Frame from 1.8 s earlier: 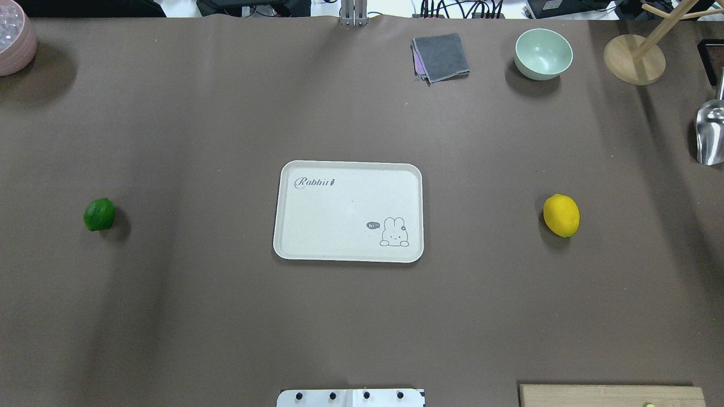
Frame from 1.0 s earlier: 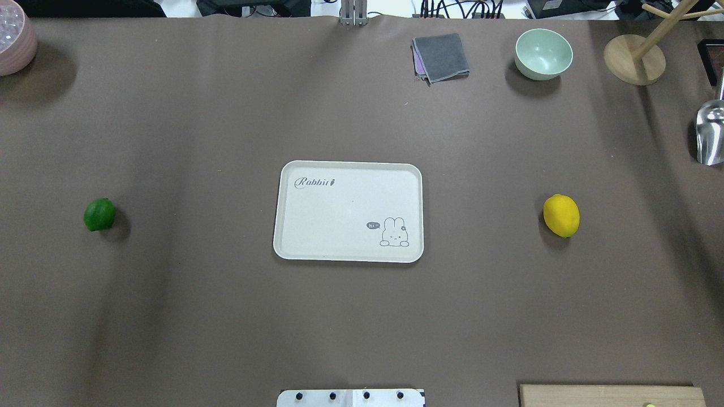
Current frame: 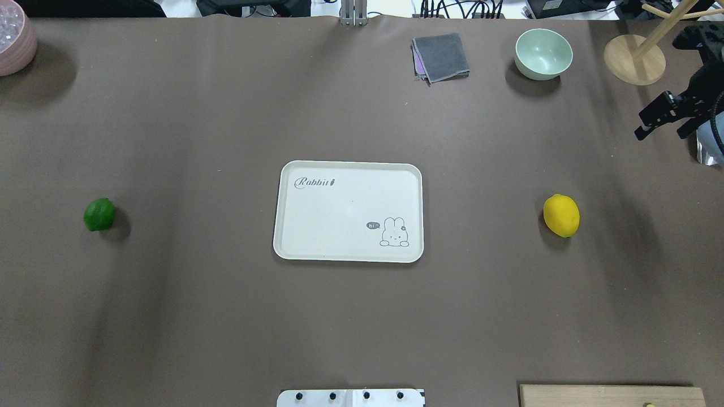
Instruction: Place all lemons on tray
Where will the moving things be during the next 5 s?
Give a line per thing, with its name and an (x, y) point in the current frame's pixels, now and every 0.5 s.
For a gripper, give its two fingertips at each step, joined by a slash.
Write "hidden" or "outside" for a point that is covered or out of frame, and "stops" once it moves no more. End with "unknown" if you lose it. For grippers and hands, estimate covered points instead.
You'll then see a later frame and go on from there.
yellow lemon: (561, 215) (561, 215) (561, 215) (561, 215) (561, 215) (561, 215) (562, 216) (565, 216) (541, 195) (494, 179) (451, 179)
robot's left gripper: outside outside outside outside (37, 166)/(80, 169) (80, 196)/(122, 198) (75, 198)/(117, 201) (75, 204)/(116, 207) (77, 209)/(118, 212) (84, 216)/(116, 218) (87, 211)/(111, 211)
robot's right gripper: (639, 137)/(679, 135) (590, 145)/(629, 143) (556, 165)/(594, 163) (547, 184)/(585, 182) (546, 195)/(584, 192) (539, 210)/(576, 206) (545, 217)/(580, 212) (551, 220)/(577, 217) (534, 202)/(560, 198) (481, 175)/(508, 172) (431, 180)/(458, 178)

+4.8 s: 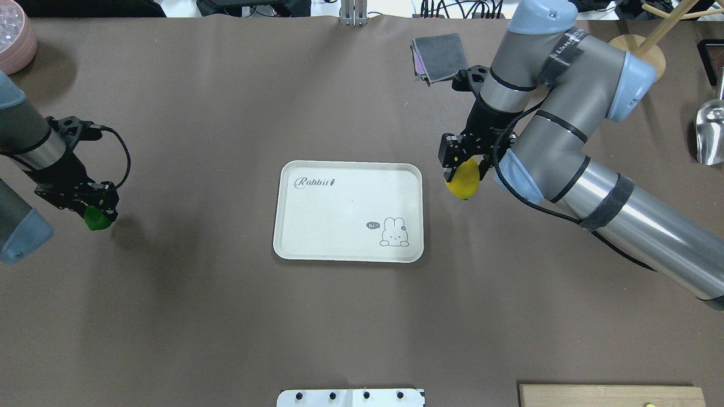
yellow lemon: (462, 177) (436, 181) (411, 185) (402, 195) stops
green lemon: (97, 215) (113, 201) (132, 187) (183, 185) (237, 198) (279, 206) (319, 215) (314, 208) stops
robot's left gripper: (91, 217)/(113, 217) (90, 205)/(114, 204) (125, 188)/(148, 189) (177, 189)/(200, 188) (230, 204)/(253, 200) (274, 214)/(297, 210) (310, 221)/(333, 216) (303, 214)/(326, 210) (273, 195)/(313, 185) (186, 160)/(227, 149) (46, 127)/(98, 134)
robot's right gripper: (449, 179)/(477, 177) (415, 185)/(442, 182) (397, 186)/(424, 185) (388, 197)/(415, 195) (388, 191)/(420, 190) (406, 156)/(446, 159) (464, 157)/(499, 153) (547, 172)/(578, 161) (627, 174)/(660, 164) (693, 150)/outside outside

